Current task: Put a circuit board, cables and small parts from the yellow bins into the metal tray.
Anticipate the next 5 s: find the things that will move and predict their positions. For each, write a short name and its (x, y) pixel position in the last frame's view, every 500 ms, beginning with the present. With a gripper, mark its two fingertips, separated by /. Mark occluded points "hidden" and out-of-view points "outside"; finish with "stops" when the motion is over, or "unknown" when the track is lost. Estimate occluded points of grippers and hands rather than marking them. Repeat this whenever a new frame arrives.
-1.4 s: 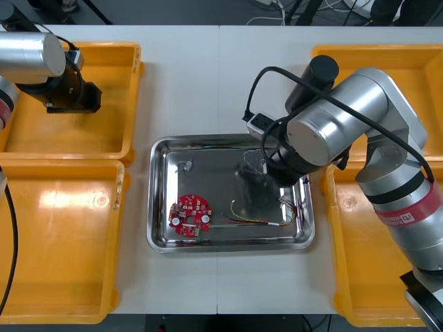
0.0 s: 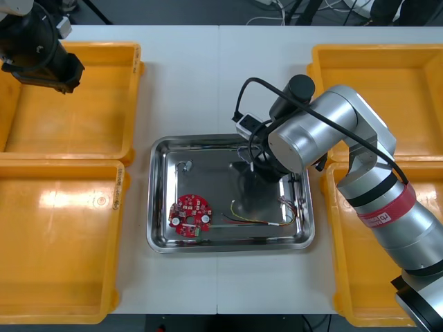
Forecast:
robot's left gripper: (70, 91)/(65, 90) (76, 75)/(70, 75) (107, 82)/(102, 82) (158, 112)/(152, 112) (198, 140)/(193, 140) (203, 154)/(198, 154) (203, 160)/(198, 160) (212, 159)/(191, 160) (212, 160)/(190, 161) (190, 141)/(166, 145) (145, 116)/(120, 118)
robot's right gripper: (264, 166)/(271, 159) (269, 176)/(282, 160) (272, 146)/(288, 132) (313, 121)/(332, 110) (372, 101)/(396, 95) (419, 118)/outside (424, 148)/outside (427, 159)/outside (427, 164)/outside (423, 173)/outside (426, 180)/outside

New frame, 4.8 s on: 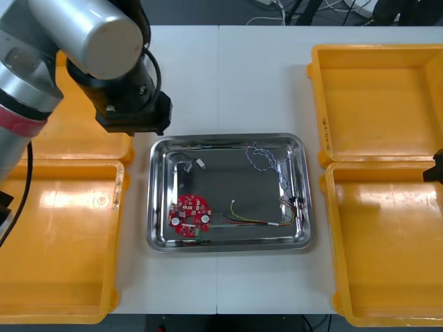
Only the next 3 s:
robot's left gripper: (161, 133)/(137, 133) (113, 107)/(87, 110) (65, 115)/(39, 116) (33, 133)/(5, 136) (15, 147)/outside (1, 153)/outside (1, 153)/outside
robot's right gripper: (424, 178)/outside (429, 180)/outside (432, 179)/outside stops

